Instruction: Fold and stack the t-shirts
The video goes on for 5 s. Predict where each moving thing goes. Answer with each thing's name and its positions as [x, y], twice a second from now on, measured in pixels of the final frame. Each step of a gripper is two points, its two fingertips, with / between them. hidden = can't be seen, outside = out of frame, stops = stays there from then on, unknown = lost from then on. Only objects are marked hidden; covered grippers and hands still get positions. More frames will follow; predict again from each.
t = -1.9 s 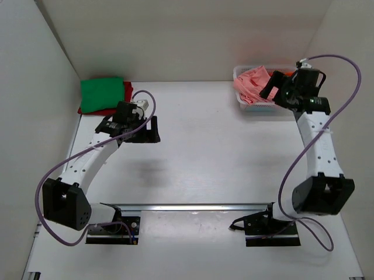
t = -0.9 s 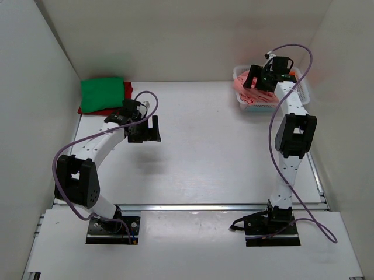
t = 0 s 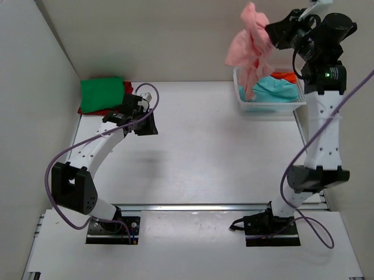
pink t-shirt: [250, 50] [214, 139] [202, 168] [202, 169] [200, 170] [170, 146] [163, 136] [163, 136] [166, 133] [173, 123] [181, 139]
robot's left gripper: [153, 132]/[157, 132] [134, 114]/[140, 113] [161, 145]/[176, 144] [165, 176]/[182, 177] [167, 175]/[167, 175] [132, 136]/[132, 136] [124, 113]/[140, 109] [138, 172]/[154, 167] [162, 162]/[162, 162] [138, 134]/[138, 134] [134, 129]/[134, 129]
robot's right gripper: [266, 26]/[268, 26] [226, 80]/[228, 79] [216, 124]/[232, 123] [228, 159]/[244, 159] [227, 171]/[229, 171] [217, 148]/[228, 148] [213, 148]/[224, 146] [201, 125]/[213, 124] [195, 119]/[197, 119] [225, 107]/[226, 107] [234, 153]/[235, 153]

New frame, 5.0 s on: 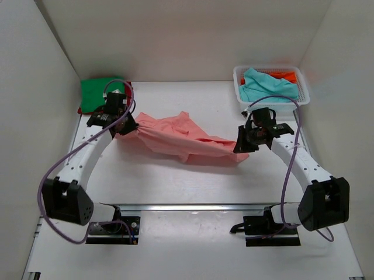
pink t-shirt: [181, 139] [183, 138] [185, 138] [185, 138] [181, 138] [171, 106] [178, 115] [181, 103] [180, 96] [179, 128] [181, 138]
robot's left gripper: [135, 127]/[135, 127] [140, 121]/[152, 116] [144, 154]/[157, 149] [157, 146]/[157, 146] [147, 135]/[147, 135] [118, 56]/[118, 56] [97, 56]/[97, 56] [134, 59]/[134, 59] [119, 52]/[119, 52] [140, 158]/[142, 157] [133, 169]/[133, 169]
robot's right gripper: [234, 152]/[236, 152] [231, 145]/[232, 145] [230, 142]/[241, 144] [238, 148]/[250, 151] [241, 152]/[243, 152] [258, 79]/[260, 79] [291, 63]/[294, 63] [249, 80]/[251, 81] [260, 61]/[261, 62] [240, 156]/[242, 157] [250, 167]/[252, 168]

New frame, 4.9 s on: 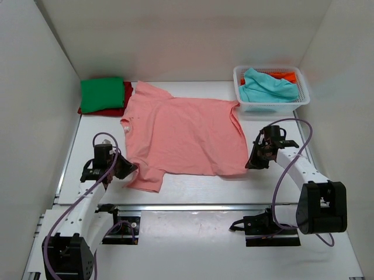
pink t-shirt: [181, 137] [182, 143] [182, 138] [181, 132] [181, 130] [181, 130] [181, 130] [182, 131] [185, 137] [187, 141] [186, 143]
robot's left gripper: [136, 167]/[136, 167] [128, 179]/[129, 178] [126, 164]/[126, 164] [128, 151]/[128, 151] [128, 140]/[128, 140] [122, 125]/[129, 117] [119, 149]/[127, 142] [128, 159]/[128, 159] [116, 160]/[124, 154] [116, 174]/[127, 166] [129, 163]/[129, 163]
robot's right gripper: [247, 166]/[249, 167] [257, 171]/[259, 172] [259, 164]/[261, 165] [255, 151]/[257, 152] [252, 145]/[253, 146] [255, 137]/[259, 139] [251, 148]/[257, 150] [249, 154]/[250, 154] [259, 160]/[260, 161] [260, 171]/[263, 173] [256, 166]/[261, 168]

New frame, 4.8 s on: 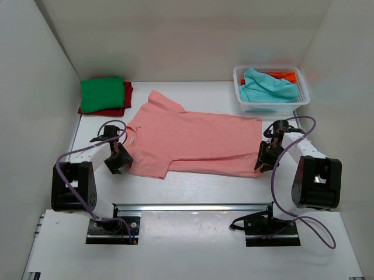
pink t-shirt: [187, 141] [186, 145] [185, 149] [185, 149] [185, 149] [185, 149] [184, 149] [183, 152] [182, 155] stops
robot's left gripper: [121, 171]/[129, 165] [126, 167]/[126, 167] [125, 185]/[125, 185] [124, 179]/[124, 179] [118, 171]/[128, 165] [124, 156]/[133, 150] [123, 165]/[130, 160] [118, 175]/[126, 170] [113, 169]/[123, 162] [117, 123]/[129, 116] [131, 105]/[142, 99]
robot's right gripper: [256, 169]/[262, 171] [255, 166]/[261, 168] [256, 165]/[261, 167] [259, 165]/[265, 167] [253, 151]/[259, 153] [252, 154]/[253, 154] [252, 156]/[256, 157] [246, 171]/[251, 172] [247, 178]/[252, 179] [251, 148]/[255, 150] [250, 140]/[253, 142]

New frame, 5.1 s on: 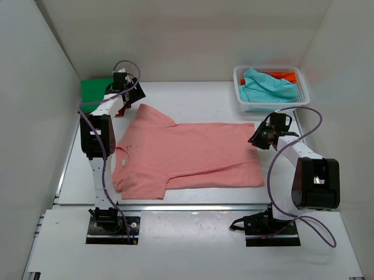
pink t-shirt: [182, 155] [182, 155] [182, 155] [182, 155] [182, 155] [182, 155] [183, 156] [186, 159] [186, 162] [186, 166] [186, 166]
robot's left gripper: [133, 102]/[144, 96] [137, 103]/[146, 99] [142, 106]/[146, 104] [147, 103]/[147, 103] [147, 105]/[147, 105] [144, 105]/[144, 105] [134, 113]/[134, 113] [138, 133]/[138, 133] [136, 146]/[136, 146] [134, 160]/[134, 160] [130, 163]/[130, 163]
robot's right gripper: [249, 141]/[253, 143] [252, 137]/[255, 139] [251, 135]/[255, 138] [255, 131]/[260, 136] [253, 119]/[259, 126] [251, 124]/[252, 125] [253, 123]/[254, 124] [254, 131]/[255, 132] [259, 139]/[260, 140] [260, 146]/[261, 146] [259, 148]/[261, 149]

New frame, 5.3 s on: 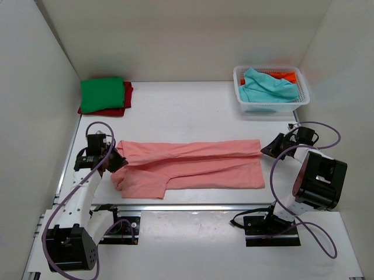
pink t-shirt: [186, 167] [186, 167] [186, 167] [186, 167] [186, 165] [187, 160] [190, 153] stops
robot's left gripper: [126, 162]/[126, 162] [121, 160]/[121, 160] [122, 164]/[122, 164] [115, 159]/[121, 152] [137, 166]/[145, 162] [145, 143]/[152, 140] [173, 110]/[178, 108] [156, 103]/[165, 98] [138, 123]/[147, 117] [154, 117]/[154, 117] [156, 117]/[156, 117]
robot's right gripper: [262, 150]/[263, 151] [260, 152]/[262, 153] [260, 152]/[262, 153] [258, 149]/[265, 153] [233, 144]/[239, 145] [230, 160]/[234, 161] [202, 186]/[206, 187] [187, 143]/[192, 142] [173, 136]/[178, 135] [184, 134]/[188, 132] [197, 134]/[203, 133]

